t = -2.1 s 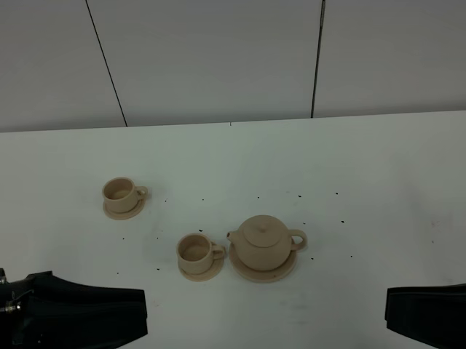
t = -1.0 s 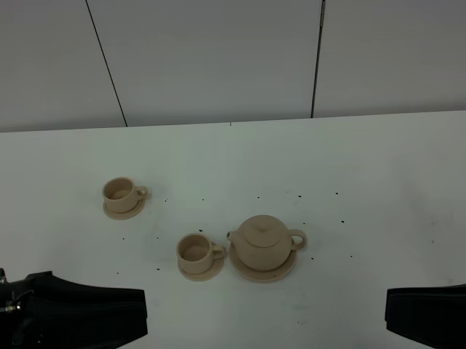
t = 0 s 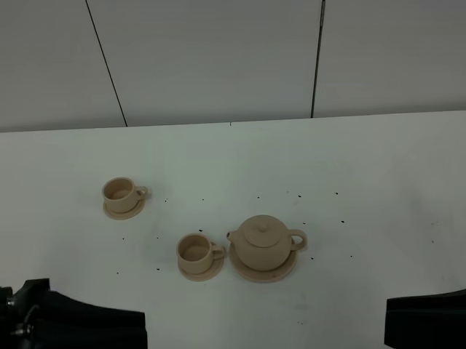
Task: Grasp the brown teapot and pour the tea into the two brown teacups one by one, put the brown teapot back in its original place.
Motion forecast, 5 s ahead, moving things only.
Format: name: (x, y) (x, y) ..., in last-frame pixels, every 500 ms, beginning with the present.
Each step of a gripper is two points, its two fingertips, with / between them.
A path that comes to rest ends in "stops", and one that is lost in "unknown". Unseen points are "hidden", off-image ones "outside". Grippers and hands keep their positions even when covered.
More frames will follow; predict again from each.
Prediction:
right gripper: (387, 307)/(385, 331) (387, 305)/(385, 330) (388, 300)/(385, 324) (389, 295)/(386, 319) (390, 290)/(386, 313) (392, 283)/(387, 306) (398, 259)/(391, 280) (421, 189)/(409, 208) (426, 114)/(412, 129) (379, 104)/(367, 117) (362, 124)/(351, 137)

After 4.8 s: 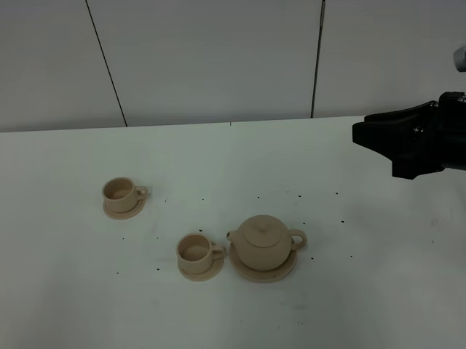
right gripper: (366, 120)/(354, 134) (354, 132)/(343, 145) (312, 150)/(306, 166) (313, 187)/(316, 203) (300, 205)/(305, 221) (296, 207)/(300, 226) (291, 210)/(294, 231) (292, 219)/(295, 240) (291, 219)/(294, 240) (297, 222)/(300, 243) (300, 220)/(305, 240)

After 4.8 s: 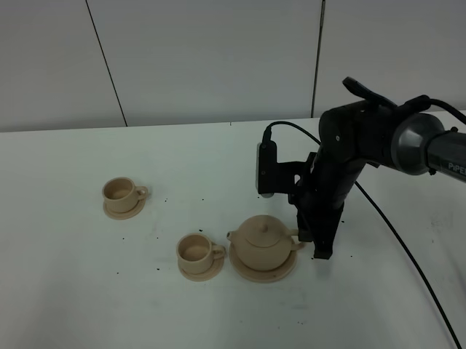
right gripper: (300, 219)/(303, 240) (301, 222)/(307, 241) (295, 229)/(301, 246) (291, 230)/(297, 247) (288, 229)/(293, 245) (288, 229)/(293, 245) (289, 231)/(293, 245) (289, 233)/(293, 243) stops

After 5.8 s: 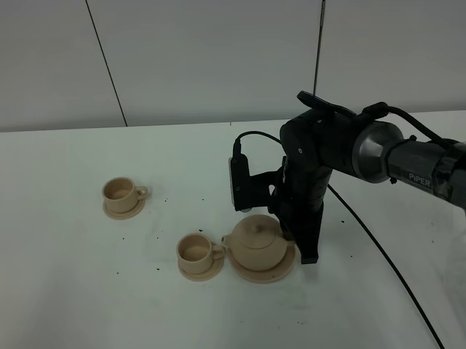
brown teapot: (258, 243) (258, 243) (258, 244) (258, 244) (257, 244) (254, 235) (246, 214) (233, 202) (219, 193) (204, 183) (188, 172)
right gripper: (286, 235)/(288, 240) (285, 235)/(288, 240) (287, 235)/(289, 240) (287, 235)/(289, 240) (286, 235)/(288, 241) (283, 227)/(286, 232) (276, 209)/(278, 214) (262, 198)/(264, 203) (247, 189)/(249, 194) (231, 179)/(233, 184) (214, 168)/(215, 173)

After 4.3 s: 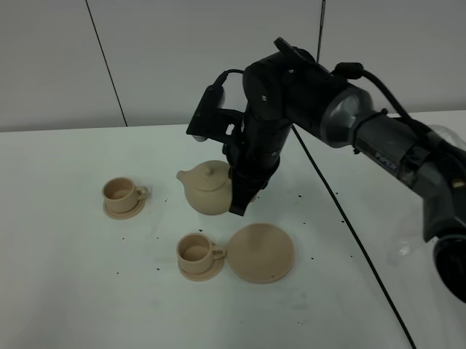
brown teapot: (210, 188) (194, 176) (176, 169) (165, 166) (160, 162) (152, 156) (149, 155) (148, 154) (147, 154) (148, 157) (152, 159)
right gripper: (237, 183)/(239, 188) (220, 172)/(222, 177) (203, 164)/(204, 170) (192, 162)/(193, 167) (187, 157)/(189, 162) (181, 150)/(182, 155) (179, 148)/(180, 153) (178, 146)/(179, 151) (177, 146)/(178, 151) (178, 149)/(179, 154) (182, 150)/(182, 155)

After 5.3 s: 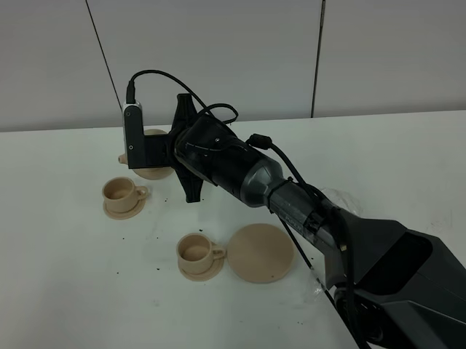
brown teapot: (154, 155) (152, 156) (150, 158) (147, 158) (143, 156) (141, 155) (139, 155) stops
right gripper: (183, 144)/(183, 149) (180, 144)/(181, 149) (178, 143)/(179, 148) (173, 141)/(175, 146) (169, 139)/(171, 143) (165, 137)/(168, 141) (164, 136)/(166, 140) (164, 137)/(166, 141) (163, 136)/(165, 140) stops

